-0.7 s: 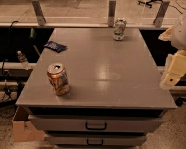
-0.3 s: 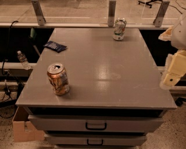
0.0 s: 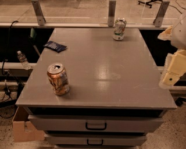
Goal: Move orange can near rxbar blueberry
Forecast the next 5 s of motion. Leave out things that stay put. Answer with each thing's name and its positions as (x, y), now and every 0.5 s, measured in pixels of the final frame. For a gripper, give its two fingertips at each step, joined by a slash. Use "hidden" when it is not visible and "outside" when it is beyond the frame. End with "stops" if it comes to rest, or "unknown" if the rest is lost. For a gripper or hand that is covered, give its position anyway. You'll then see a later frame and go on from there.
orange soda can: (58, 79) (58, 79) (58, 79) (58, 79) (58, 79) (58, 79) (58, 79) (58, 79) (58, 79) (60, 77) (68, 73)
robot gripper: (163, 86)/(158, 37) (152, 87)/(148, 40) (141, 87)/(136, 41) (129, 87)/(124, 43) (118, 88)/(112, 45) (100, 89)/(95, 48) (82, 91)/(79, 52) (69, 92)/(68, 54) (57, 90)/(59, 59) (51, 86)/(57, 63) (59, 78)/(65, 59)

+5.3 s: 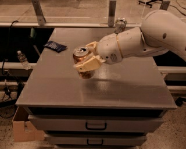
orange soda can: (84, 63) (83, 58) (82, 45) (78, 33) (71, 29) (71, 32) (71, 36) (70, 38) stops
robot gripper: (74, 67)/(82, 48) (74, 62)/(82, 44) (73, 48)/(81, 32) (70, 35)/(77, 21) (63, 31)/(69, 17) (63, 33)/(70, 22) (63, 36)/(69, 25) (62, 39)/(69, 26) (60, 44)/(67, 26) (64, 46)/(76, 23) (73, 45)/(87, 18)

